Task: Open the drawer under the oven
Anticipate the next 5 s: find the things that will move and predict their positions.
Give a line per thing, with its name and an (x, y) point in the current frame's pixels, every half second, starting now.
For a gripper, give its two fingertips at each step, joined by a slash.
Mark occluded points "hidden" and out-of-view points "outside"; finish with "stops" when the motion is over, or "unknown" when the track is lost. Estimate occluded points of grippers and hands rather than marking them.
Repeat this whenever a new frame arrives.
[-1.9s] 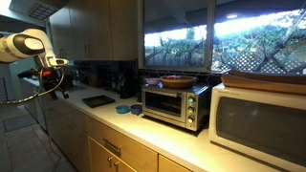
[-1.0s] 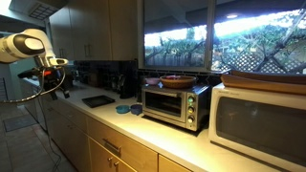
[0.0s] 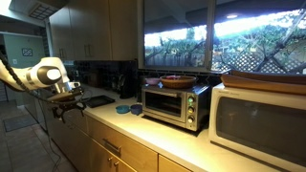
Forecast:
gripper: (83, 116)/(66, 122) (86, 119)/(71, 127) (86, 119)/(71, 128) (87, 127)/(72, 136) (95, 131)/(82, 140) (102, 133)/(90, 143) (105, 135)/(95, 145) (105, 134)/(95, 144) (106, 134)/(96, 145) (105, 137)/(95, 148) (107, 141)/(98, 152)

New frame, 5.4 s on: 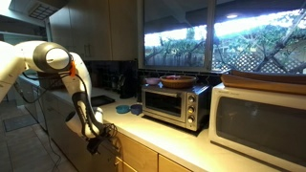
wooden drawer with metal handle: (117, 146) (117, 146) (117, 146) (117, 146) (116, 147) (114, 149) (110, 150) (108, 151) (106, 151) stops
gripper: (110, 141)/(101, 153) (112, 142)/(103, 154) (112, 143)/(103, 155) (111, 144)/(102, 155) (108, 145)/(98, 157) (104, 148)/(93, 160) (91, 157)/(78, 170) (80, 160)/outside (72, 151)/(59, 166) (60, 144)/(45, 157) (70, 145)/(52, 154)

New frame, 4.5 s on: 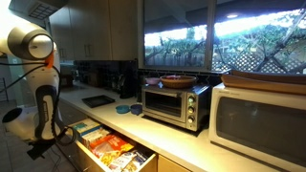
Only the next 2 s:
gripper: (60, 144)/(45, 157) (70, 145)/(52, 154) (70, 137)/(52, 144) (81, 128)/(65, 132) (94, 129)/(79, 131)

